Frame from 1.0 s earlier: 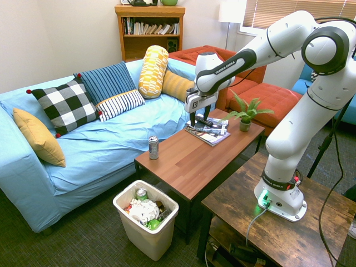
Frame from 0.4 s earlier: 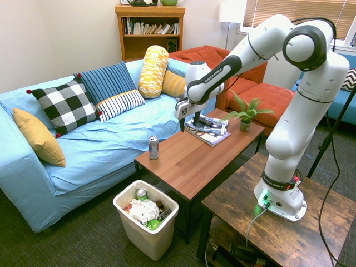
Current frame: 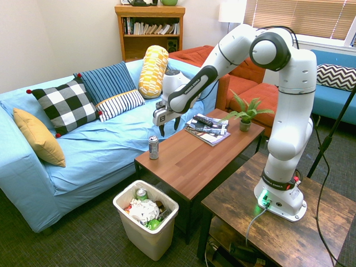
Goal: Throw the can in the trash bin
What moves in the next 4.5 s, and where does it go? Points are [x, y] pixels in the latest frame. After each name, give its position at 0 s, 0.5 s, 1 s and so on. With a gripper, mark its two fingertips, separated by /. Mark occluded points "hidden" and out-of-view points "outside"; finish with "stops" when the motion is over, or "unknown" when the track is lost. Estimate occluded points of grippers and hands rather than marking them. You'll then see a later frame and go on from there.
silver drink can: [154, 147] [154, 147] [154, 147] [154, 147] [155, 147] [156, 147] [147, 158] [143, 180] [146, 191] [145, 199]
robot gripper: [163, 136]/[175, 130] [158, 141]/[170, 135] [153, 146]/[164, 139] [149, 149]/[160, 142] [151, 149]/[160, 143] [152, 147]/[158, 143] [142, 159]/[149, 153] [138, 182]/[145, 175] [140, 188]/[147, 180] [137, 187]/[145, 177]

